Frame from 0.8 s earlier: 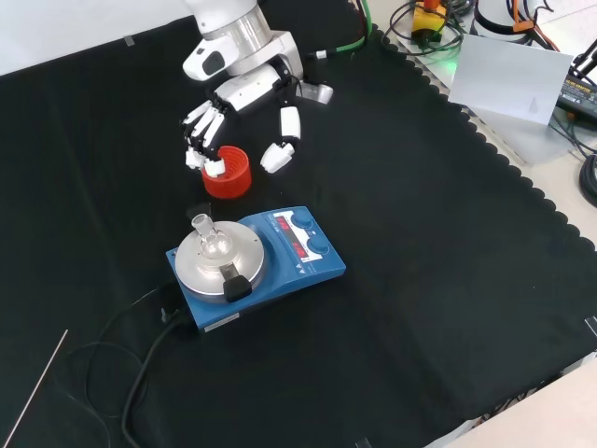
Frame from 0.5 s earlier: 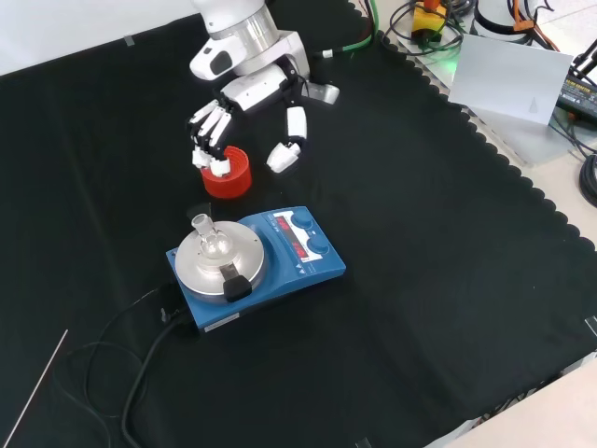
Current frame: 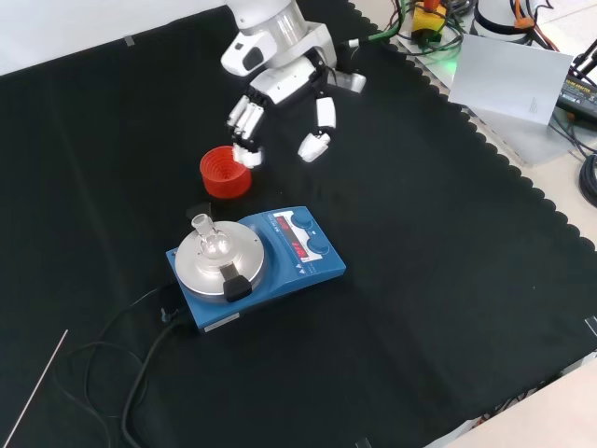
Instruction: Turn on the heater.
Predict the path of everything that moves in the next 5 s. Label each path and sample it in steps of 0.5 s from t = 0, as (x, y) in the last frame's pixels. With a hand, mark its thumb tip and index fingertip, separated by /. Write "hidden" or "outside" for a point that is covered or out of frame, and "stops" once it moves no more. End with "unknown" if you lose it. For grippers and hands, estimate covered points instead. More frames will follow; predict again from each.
white robot hand: (304, 158)/(254, 164) (314, 159)/(267, 176) (324, 159)/(281, 188) (333, 164)/(293, 199) (342, 171)/(304, 212) (348, 184)/(313, 228) (350, 189)/(317, 235) stops

